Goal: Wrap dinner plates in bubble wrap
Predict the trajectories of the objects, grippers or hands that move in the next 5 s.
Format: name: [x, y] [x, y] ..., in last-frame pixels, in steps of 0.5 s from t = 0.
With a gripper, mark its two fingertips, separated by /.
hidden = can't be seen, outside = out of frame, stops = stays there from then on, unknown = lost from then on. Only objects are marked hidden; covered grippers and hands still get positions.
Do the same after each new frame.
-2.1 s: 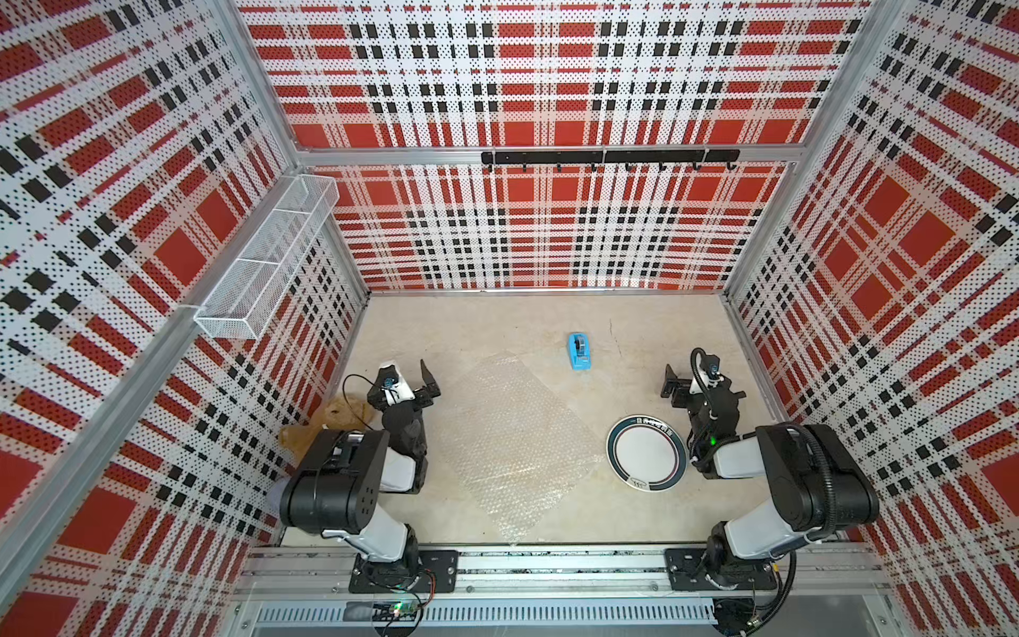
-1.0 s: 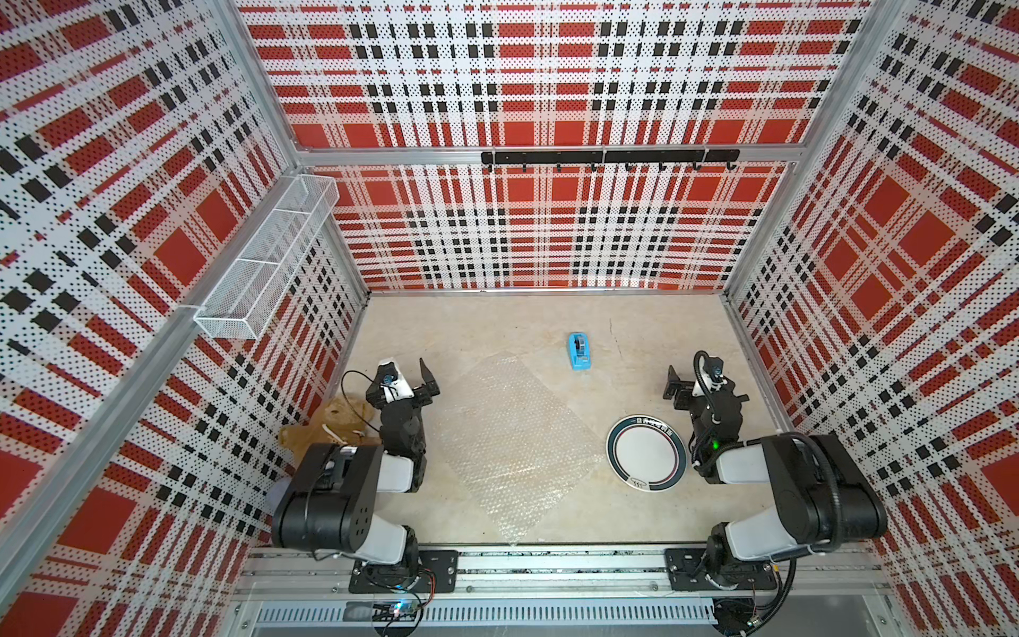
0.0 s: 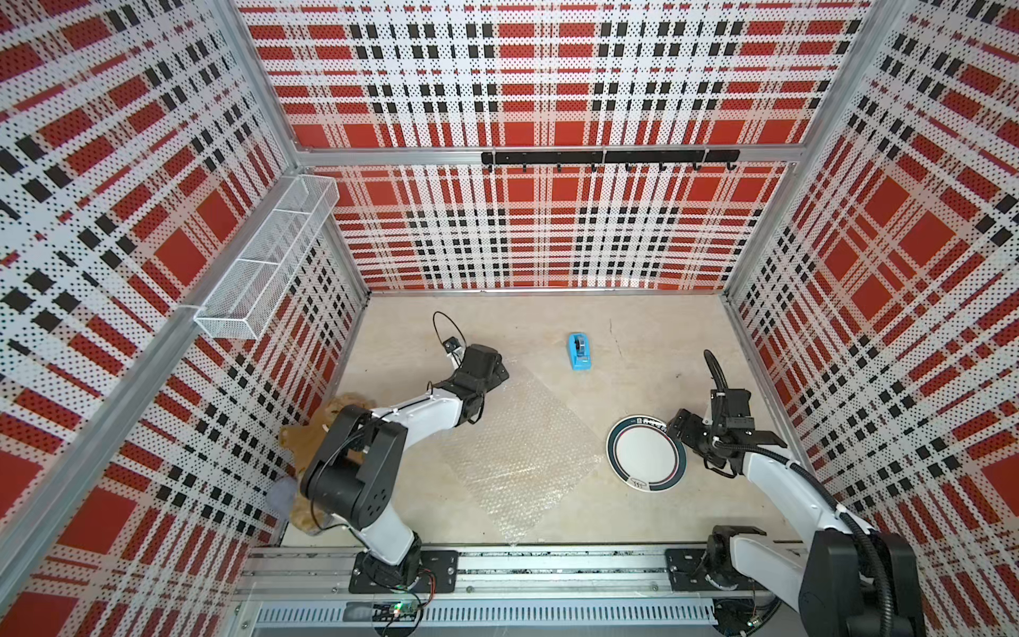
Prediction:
white plate with dark green rim: [646, 452] [644, 446] [637, 428] [572, 397] [511, 408] stops
robot's left gripper: [464, 381]/[495, 362] [467, 378]/[496, 361] [480, 356]/[510, 343] [462, 326]/[495, 310] [382, 382]/[414, 356] [382, 384]/[413, 357] [402, 392]/[431, 370] [416, 372]/[432, 361] [419, 382]/[438, 370] [433, 398]/[454, 385] [490, 474]/[512, 462]
robot's right gripper: [669, 425]/[700, 445] [672, 449]/[683, 457] [670, 429]/[672, 431] [607, 391]/[609, 391] [542, 394]/[543, 394] [537, 400]/[539, 400] [536, 397]/[548, 399] [535, 372]/[563, 372] [543, 373]/[574, 369] [548, 374]/[579, 367] [557, 375]/[590, 365]

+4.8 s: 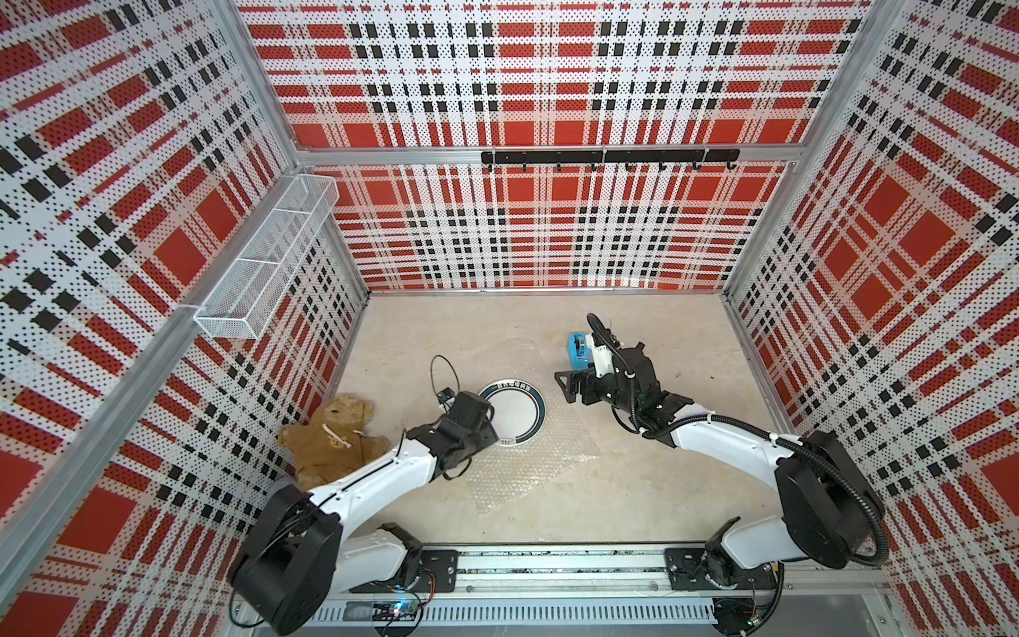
robot's left gripper: [468, 440]/[490, 427] [485, 506]/[507, 493] [461, 521]/[485, 505] [472, 521]/[478, 517] [486, 439]/[487, 438] [500, 408]/[501, 408] [505, 403]/[508, 401] [497, 394]/[510, 385] [505, 391]/[506, 390] [510, 389]/[510, 389] [515, 391]/[515, 390]
robot's right gripper: [555, 376]/[587, 367] [560, 372]/[593, 360] [560, 374]/[594, 362] [562, 377]/[595, 366] [554, 383]/[584, 367] [543, 418]/[557, 401] [518, 417]/[518, 416] [523, 420]/[523, 419] [525, 415]/[526, 414] [528, 413]/[537, 408] [523, 423]/[524, 422]

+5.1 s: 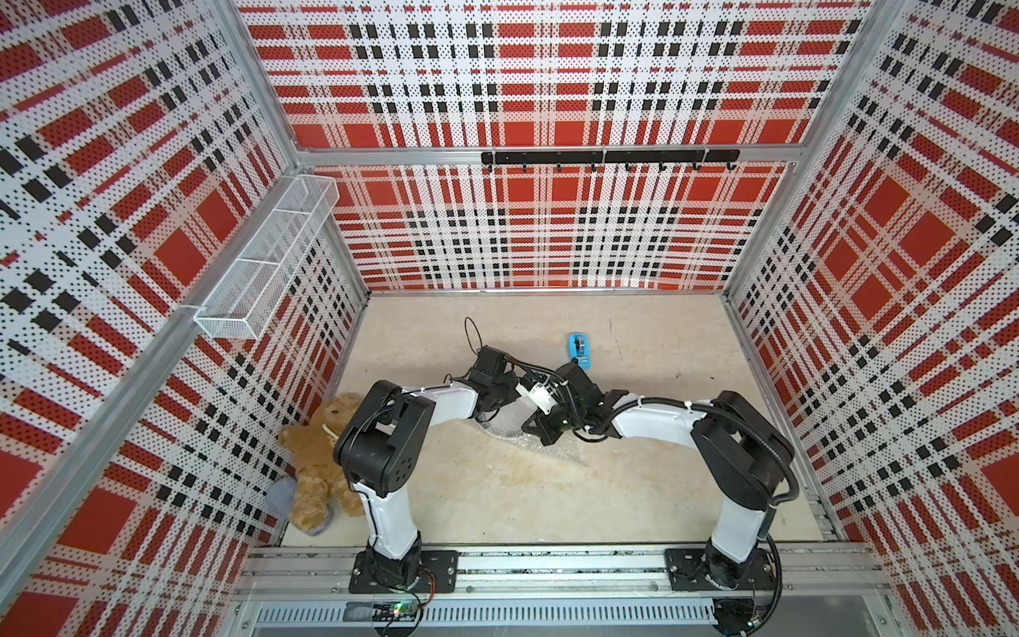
robot's right gripper: [523, 429]/[523, 429] [544, 458]/[545, 457] [580, 483]/[582, 482] [580, 477]/[597, 478] [576, 475]/[585, 476] [562, 441]/[562, 441] [524, 396]/[524, 396] [515, 394]/[515, 394] stops

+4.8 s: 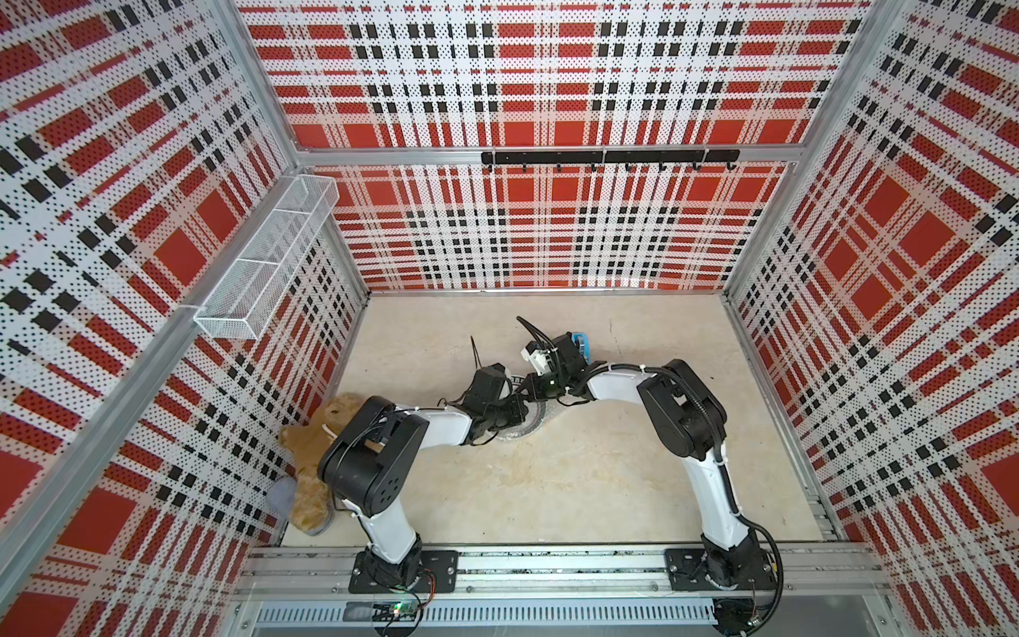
robot's left gripper: [526, 410]/[526, 409] [508, 404]/[509, 404] stops
robot's right gripper: [515, 395]/[516, 395] [517, 394]/[518, 394] [553, 336]/[569, 335] [541, 327]/[558, 321] [540, 341]/[559, 336] [538, 349]/[559, 344] [539, 343]/[563, 341] [551, 342]/[558, 341] [549, 335]/[550, 335] [521, 383]/[522, 383] [519, 416]/[520, 416]

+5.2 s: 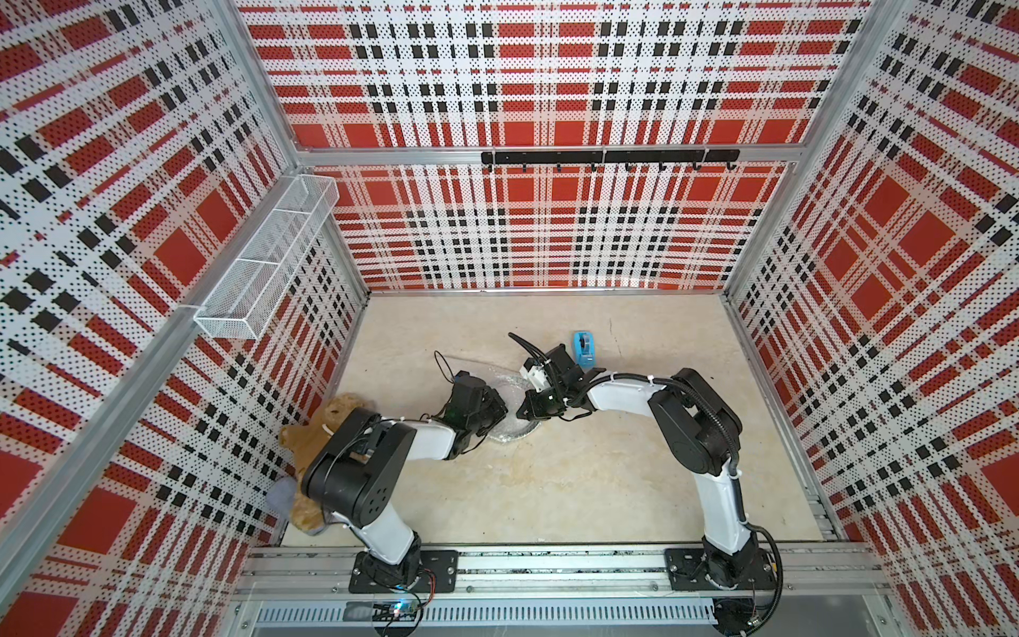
robot's left gripper: [506, 403]/[506, 403] [502, 381]/[503, 380] [513, 402]/[514, 402] [512, 402]/[512, 402] [500, 394]/[505, 391] [467, 351]/[473, 347] [491, 364]/[491, 364] [473, 366]/[473, 365] [427, 365]/[439, 353] [435, 366]/[449, 355] [447, 362]/[448, 361]
robot's right gripper: [518, 416]/[519, 416] [518, 416]/[519, 416] [518, 409]/[524, 408] [518, 388]/[519, 388] [518, 415]/[518, 415] stops

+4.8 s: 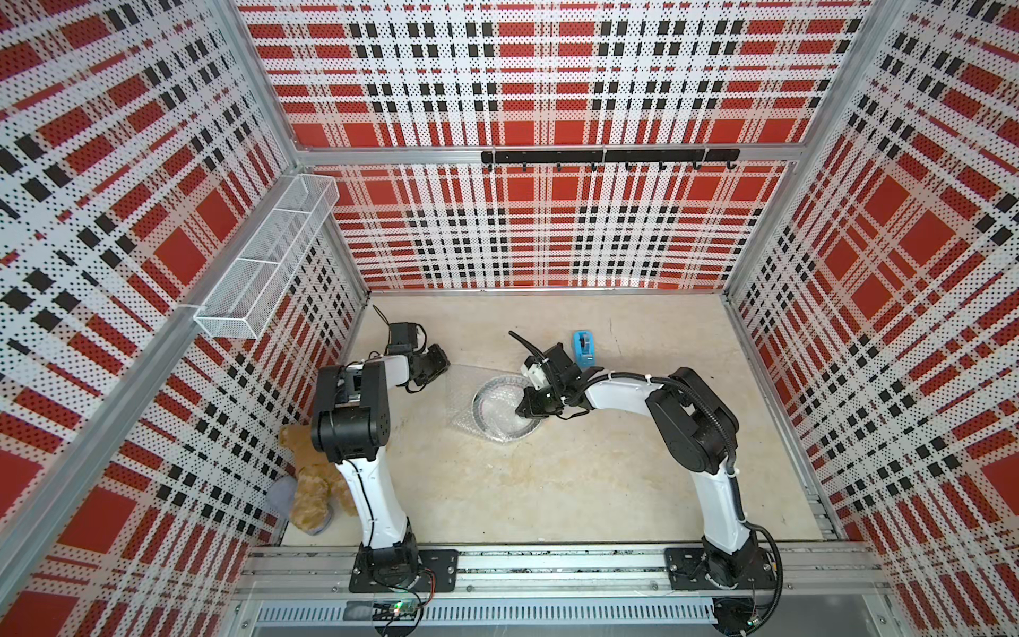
robot's left gripper: [445, 365]/[449, 362] [451, 355]/[451, 354] [485, 360]/[485, 360] [472, 364]/[473, 364] [441, 371]/[446, 366] [464, 335]/[476, 327] [486, 378]/[493, 373] [462, 375]/[470, 369] [423, 378]/[439, 364] [440, 374]/[448, 369] [451, 357]/[452, 357]

